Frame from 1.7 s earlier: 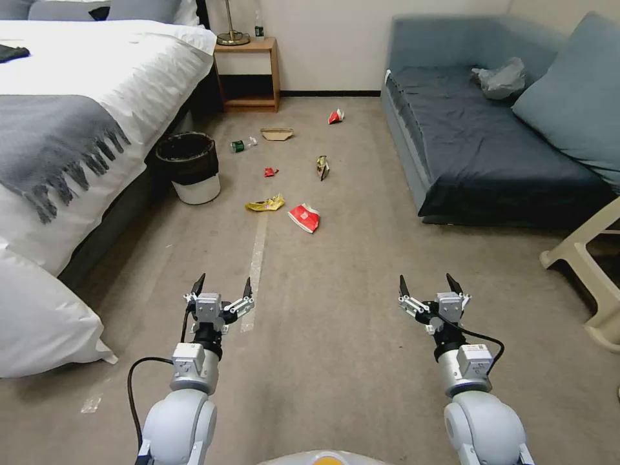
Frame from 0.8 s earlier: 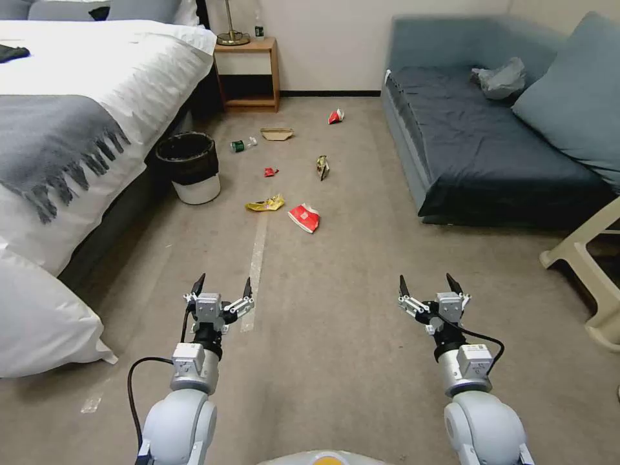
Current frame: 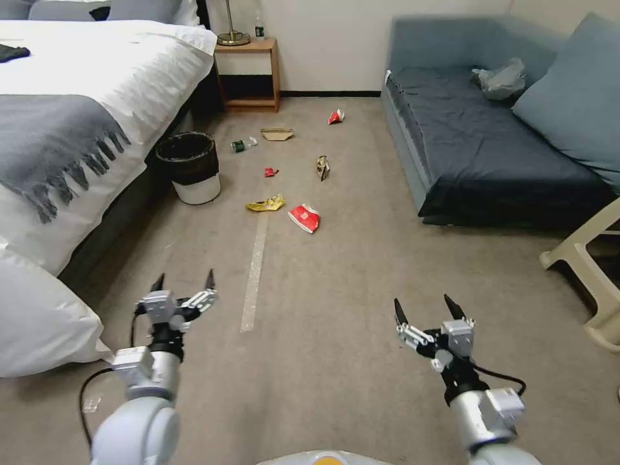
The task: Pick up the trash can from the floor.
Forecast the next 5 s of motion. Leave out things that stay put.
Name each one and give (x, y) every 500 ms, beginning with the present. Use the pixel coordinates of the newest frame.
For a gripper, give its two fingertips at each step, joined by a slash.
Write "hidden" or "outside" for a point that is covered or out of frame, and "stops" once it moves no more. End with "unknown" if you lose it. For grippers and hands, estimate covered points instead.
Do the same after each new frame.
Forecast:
white trash can with black liner: (190, 168) (190, 168) (190, 168) (196, 167) (219, 163) (236, 160) (236, 160) (236, 160) (236, 160) (237, 163) (235, 169)
robot's left gripper: (162, 273)/(210, 266) (120, 268)/(168, 252) stops
robot's right gripper: (445, 295)/(397, 299) (447, 301)/(395, 309) (444, 299)/(392, 308) (444, 299)/(393, 307) (443, 298)/(392, 307) (440, 296)/(390, 305) (434, 293)/(385, 304) stops

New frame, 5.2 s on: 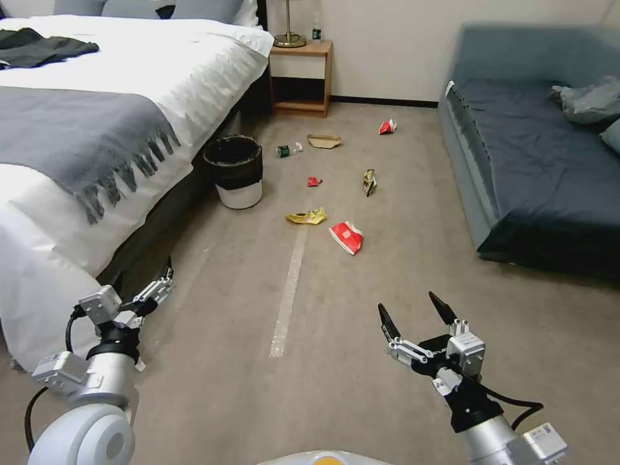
white trash can with black liner: (234, 171) (231, 183) (228, 195) (223, 210) (214, 232) (204, 256) (195, 278) (192, 285) stops
robot's left gripper: (122, 270)/(169, 254) (122, 271)/(168, 255) (121, 271)/(168, 254) (121, 271)/(168, 254) (122, 270)/(168, 254) (122, 271)/(168, 255) (121, 272)/(168, 255) (119, 269)/(163, 250) (122, 275)/(160, 251) (121, 290)/(157, 264) (107, 287)/(144, 261)

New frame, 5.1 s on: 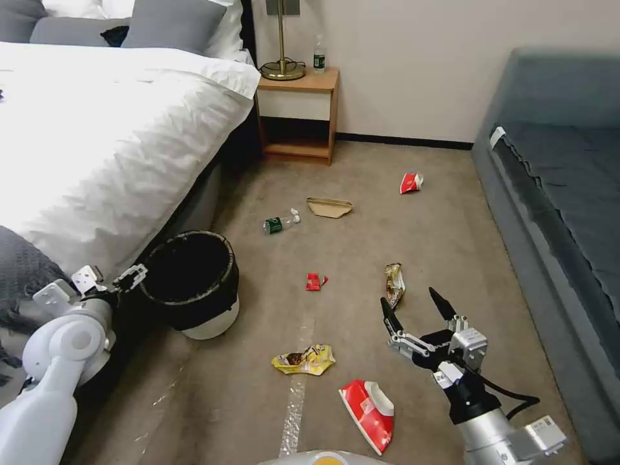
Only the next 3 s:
white trash can with black liner: (193, 284) (193, 284) (193, 284) (188, 283) (189, 277) (204, 271) (219, 265)
robot's left gripper: (105, 287)/(141, 261) (103, 286)/(138, 260) (115, 286)/(140, 266) (130, 284)/(136, 279) (140, 278)/(142, 277) (156, 255)/(158, 253) (172, 246)/(174, 245)
robot's right gripper: (431, 288)/(385, 298) (435, 287)/(390, 296) (437, 285)/(391, 292) (440, 283)/(394, 291) (438, 283)/(392, 291) (441, 278)/(394, 286) (446, 276)/(398, 284)

